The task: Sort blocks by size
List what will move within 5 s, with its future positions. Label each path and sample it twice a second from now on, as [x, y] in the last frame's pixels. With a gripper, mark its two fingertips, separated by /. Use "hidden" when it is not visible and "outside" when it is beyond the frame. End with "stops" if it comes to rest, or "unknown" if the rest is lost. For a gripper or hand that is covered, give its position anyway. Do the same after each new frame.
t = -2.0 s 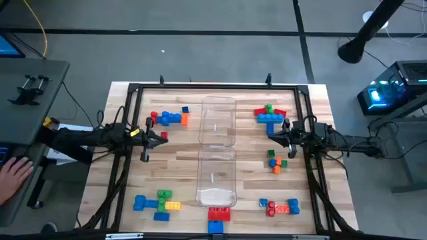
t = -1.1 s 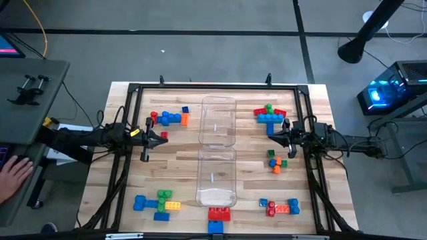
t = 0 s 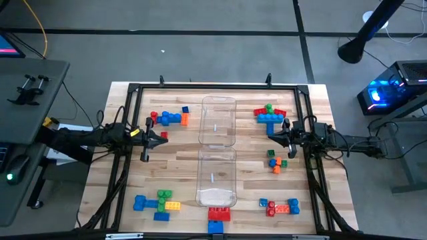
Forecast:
robot's right gripper: [268, 137]/[268, 137] [268, 137]/[268, 137] [268, 137]/[268, 137] [268, 137]/[268, 137] [290, 98]/[290, 98] [275, 101]/[279, 100] [262, 114]/[265, 111] [263, 121]/[263, 116] [262, 124]/[263, 118] [265, 129]/[264, 121] [261, 119]/[261, 114]

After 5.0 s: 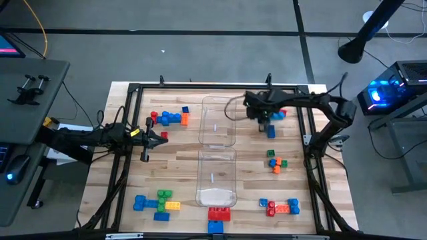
long blue block: [271, 117] [230, 99] [218, 115] stops
large green block: hidden [269, 109] [269, 109] [269, 109] [269, 109] [269, 109] [269, 110] [254, 117] [234, 126] [223, 133] [224, 137]
robot's left gripper: [168, 141]/[168, 141] [168, 141]/[168, 141] [168, 141]/[168, 141] [168, 141]/[168, 141] [163, 129]/[163, 129] [168, 118]/[168, 119] [173, 114]/[176, 117] [180, 104]/[182, 109] [178, 102]/[181, 108] [173, 110]/[177, 116] [178, 113]/[178, 122]
robot's right gripper: [261, 119]/[261, 114] [221, 100]/[223, 95] [211, 110]/[216, 99] [235, 104]/[243, 94] [262, 103]/[274, 100] [261, 106]/[272, 104] [266, 109]/[274, 107] [263, 104]/[267, 103] [223, 113]/[226, 110] [216, 117]/[222, 112] [210, 101]/[215, 95]

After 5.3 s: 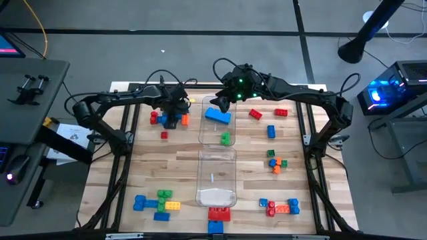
large blue block: [175, 118] [173, 115] [175, 114] [192, 116] [208, 118] [214, 122] stops
large blue block: [294, 206] [294, 206] [294, 206] [294, 206] [294, 206] [294, 206] [294, 206] [294, 206] [296, 207] [297, 207] [264, 164]
robot's left gripper: [178, 111]/[177, 120] [175, 103]/[175, 112] [173, 111]/[171, 119] [176, 107]/[176, 111] [206, 109]/[206, 113] [221, 119]/[223, 127] [215, 111]/[217, 122] [213, 103]/[215, 114] [212, 104]/[215, 115] [209, 94]/[212, 104] [187, 68]/[192, 79]
robot's right gripper: [211, 102]/[216, 96] [211, 102]/[216, 96] [211, 102]/[216, 96] [210, 98]/[215, 92] [231, 97]/[238, 89] [255, 124]/[262, 118] [280, 184]/[290, 180] [285, 205]/[297, 204] [286, 202]/[298, 202] [293, 203]/[299, 202] [266, 172]/[270, 172]

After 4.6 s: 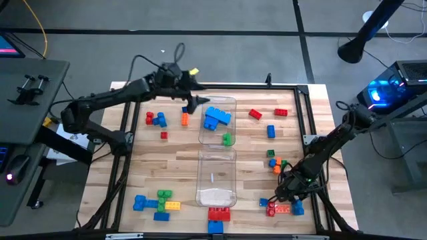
large blue block: [298, 207] [255, 154] [227, 135] [214, 138] stops
large blue block: [139, 203] [139, 203] [139, 203] [139, 203] [139, 203] [139, 203] [141, 198] [151, 174] [161, 150] [194, 128] [217, 118]
robot's left gripper: [206, 88]/[209, 98] [183, 67]/[188, 78] [180, 94]/[181, 104] [152, 143]/[158, 149] [140, 186]/[151, 192] [134, 200]/[146, 204] [133, 197]/[145, 199] [138, 199]/[142, 199] [153, 153]/[156, 153] [204, 104]/[205, 106] [216, 108]/[220, 114]
robot's right gripper: [294, 203]/[299, 201] [255, 153]/[259, 153] [223, 122]/[226, 120] [215, 105]/[224, 96] [224, 92]/[233, 85] [224, 92]/[233, 84] [224, 92]/[233, 84] [224, 92]/[234, 84] [226, 84]/[235, 75] [234, 85]/[243, 77] [234, 83]/[245, 75]

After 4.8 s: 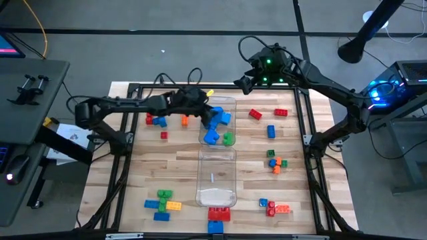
large blue block: [162, 119] hidden hidden hidden [162, 119] [162, 119] [165, 118] [183, 109] [209, 108] [219, 120] [218, 128]
large blue block: [217, 115] [218, 121] [220, 127] [221, 130] stops
robot's left gripper: [215, 109]/[217, 113] [204, 121]/[207, 129] [167, 156]/[169, 165] [156, 111]/[165, 111] [157, 115]/[167, 114] [158, 118]/[168, 116] [163, 117]/[168, 116] [181, 93]/[183, 94] [218, 115]/[220, 117] [218, 109]/[224, 117] [197, 99]/[203, 107]
robot's right gripper: [234, 83]/[245, 75] [235, 85]/[245, 77] [237, 87]/[246, 77] [234, 87]/[244, 78] [232, 90]/[242, 81] [232, 90]/[242, 81] [232, 90]/[242, 81] [235, 91]/[243, 82] [255, 92]/[268, 84] [260, 97]/[272, 88] [265, 160]/[274, 150]

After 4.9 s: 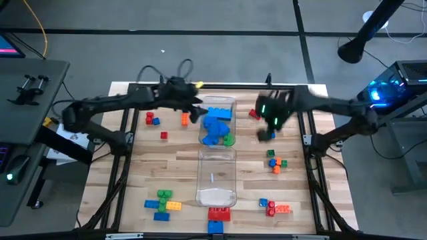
large red block: [271, 209] [271, 209] [271, 209] [271, 208] [272, 208] [274, 204] [242, 152] [222, 138] [218, 142] stops
robot's left gripper: [202, 102]/[207, 110] [188, 99]/[195, 106] [190, 100]/[196, 107] [190, 100]/[196, 107] [190, 100]/[196, 107] [189, 99]/[195, 106] [189, 99]/[195, 105] [191, 104]/[196, 111] [175, 132]/[178, 142] [165, 183]/[163, 197] [159, 180]/[158, 194]
robot's right gripper: [260, 144]/[269, 135] [268, 199]/[283, 195] [265, 207]/[280, 204] [268, 206]/[278, 204] [271, 206]/[277, 204] [273, 203]/[277, 201] [245, 153]/[248, 153] [221, 127]/[225, 126] [224, 108]/[229, 104] [230, 105]/[235, 98] [228, 119]/[231, 112]

